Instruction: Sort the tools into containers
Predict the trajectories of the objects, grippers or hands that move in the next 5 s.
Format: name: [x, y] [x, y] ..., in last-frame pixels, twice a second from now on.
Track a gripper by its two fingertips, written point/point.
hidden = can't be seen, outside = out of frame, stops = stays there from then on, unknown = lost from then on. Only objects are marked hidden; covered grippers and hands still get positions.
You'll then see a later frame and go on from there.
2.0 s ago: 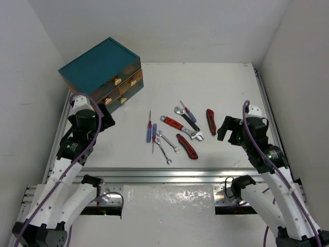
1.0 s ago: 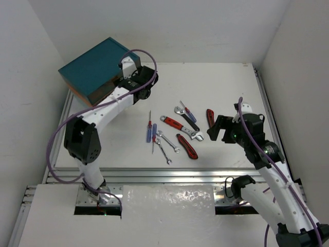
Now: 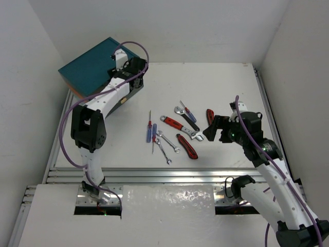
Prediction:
wide clear drawer: [114, 80] [115, 81] [119, 84] [122, 86] [125, 89] stops
blue and red screwdriver: [189, 113] [189, 113] [189, 113] [189, 113] [189, 113] [189, 113] [189, 113] [191, 113] [176, 112] [165, 114] [130, 83]
robot's left gripper: [113, 83]/[123, 77] [114, 83]/[119, 80] [118, 84]/[123, 82] [130, 93]/[135, 91] [131, 98]/[147, 91] [124, 92]/[143, 86] [112, 108]/[133, 105] [121, 114]/[141, 113] [155, 107]/[167, 106] [171, 107]/[171, 107] [135, 66]/[136, 66]
robot's right gripper: [204, 131]/[220, 132] [203, 131]/[219, 131] [203, 131]/[219, 131] [200, 133]/[215, 133] [197, 137]/[213, 138] [191, 131]/[204, 129] [191, 113]/[195, 112] [193, 116]/[195, 116] [175, 117]/[176, 116] [168, 122]/[168, 122] [172, 111]/[184, 108]

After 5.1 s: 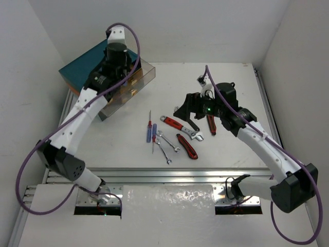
blue and red screwdriver: [124, 77] hidden [117, 95] [117, 95] hidden hidden hidden hidden [117, 95] [117, 95] hidden
blue and red screwdriver: [154, 136] [154, 136] [154, 136] [154, 136] [157, 135] [161, 133] [167, 131] [163, 125] [163, 120] [154, 101] [136, 86]
robot's left gripper: [122, 60]/[122, 60] [108, 69]/[126, 73] [84, 71]/[108, 66] [98, 92]/[119, 89] [100, 92]/[121, 89] [114, 100]/[133, 98] [127, 106]/[143, 105] [153, 112]/[161, 112] [164, 111]/[164, 111] [157, 99]/[158, 99] [124, 60]/[126, 61]
robot's right gripper: [174, 114]/[187, 110] [175, 120]/[188, 115] [152, 134]/[163, 131] [152, 129]/[157, 128] [158, 128]/[158, 128] [162, 127]/[163, 127] [166, 126]/[168, 126] [160, 118]/[161, 117] [160, 115]/[160, 115] [161, 118]/[167, 114] [173, 119]/[181, 114]

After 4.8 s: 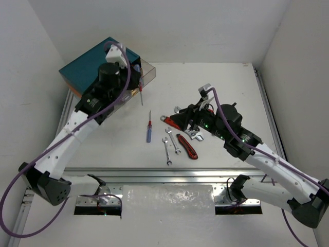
wide clear drawer: [125, 89] [125, 89] [125, 89] [125, 89] [125, 89] [125, 89] [125, 89] [124, 88] [122, 86] [117, 82] [114, 79]
blue and red screwdriver: [139, 82] [130, 92] [122, 99] [122, 99] [122, 99] hidden hidden hidden hidden hidden hidden
blue and red screwdriver: [149, 129] [149, 129] [149, 129] [149, 129] [150, 129] [148, 76] hidden hidden [127, 82] hidden hidden
robot's left gripper: [137, 74]/[139, 74] [117, 66]/[123, 68] [130, 72]/[147, 74] [140, 128]/[150, 129] [150, 132]/[152, 132] [158, 93]/[160, 93] [114, 67]/[119, 69] [131, 65]/[132, 66] [138, 89]/[138, 89] [121, 76]/[121, 76] [124, 76]/[141, 81]
robot's right gripper: [171, 116]/[178, 111] [170, 123]/[180, 117] [170, 126]/[182, 121] [176, 130]/[189, 124] [176, 134]/[189, 128] [180, 131]/[193, 125] [181, 133]/[195, 126] [181, 134]/[194, 127] [181, 134]/[194, 127] [179, 134]/[193, 127] [172, 124]/[184, 122]

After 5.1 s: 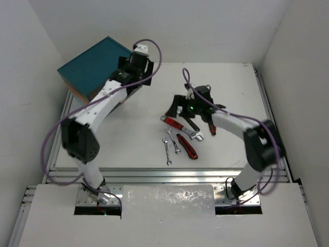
silver open-end wrench: [167, 151] [167, 151] [167, 151] [167, 151] [167, 151] [167, 151] [167, 151] [167, 151] [167, 151] [167, 152] [159, 127]
small clear drawer: hidden [130, 81] [130, 81] [130, 81] [133, 83] [140, 87] stops
robot's left gripper: [123, 75]/[142, 78] [89, 98]/[111, 94] [100, 104]/[121, 102] [104, 103]/[124, 102] [104, 103]/[125, 102] [102, 103]/[123, 102] [96, 104]/[116, 101] stops
robot's right gripper: [165, 115]/[178, 115] [137, 80]/[142, 86] [128, 84]/[132, 89] [131, 80]/[133, 82] [135, 82]/[136, 83] [153, 83]/[156, 89] [151, 119]/[164, 117] [166, 148]/[174, 145] [166, 150]/[169, 149] [165, 150]/[166, 150] [160, 136]/[161, 136]

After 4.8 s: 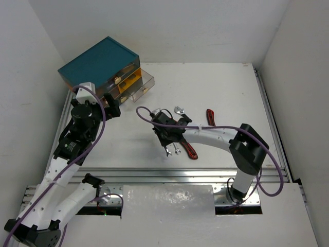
silver open-end wrench: [163, 142] [149, 93] [138, 70] [137, 82] [137, 89] stops
silver open-end wrench: [173, 140] [173, 140] [173, 140] [173, 140] [173, 140] [173, 140] [172, 141] [158, 125] [139, 77] [138, 85] [138, 90]
robot's right gripper: [162, 142]/[163, 142] [144, 85]/[144, 85] [137, 68]/[138, 68] [130, 70]/[140, 69] [160, 115]/[166, 112] [169, 138]/[174, 135] [170, 139]/[172, 138] [159, 130]/[159, 129] [137, 66]/[137, 66] [132, 73]/[140, 73] [151, 85]/[151, 85]

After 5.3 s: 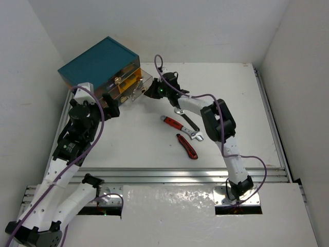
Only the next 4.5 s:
small clear drawer: [139, 86] [131, 81] stops
small clear drawer: [106, 98] [106, 98] [106, 98] [106, 98] [106, 98] [106, 98] [106, 98] [106, 98] [108, 100] [114, 104]
robot's left gripper: [96, 103]/[116, 100] [97, 103]/[117, 101] [99, 103]/[119, 101] [102, 104]/[122, 101] [109, 108]/[124, 109] [103, 107]/[116, 103] [104, 103]/[115, 97] [103, 103]/[111, 97] [106, 102]/[111, 99] [118, 110]/[123, 107]
robot's right gripper: [145, 93]/[145, 93] [134, 83]/[134, 83] [132, 80]/[132, 80] [146, 97]/[150, 97] [171, 111]/[184, 109] [173, 129]/[185, 125] [172, 133]/[182, 127] stops

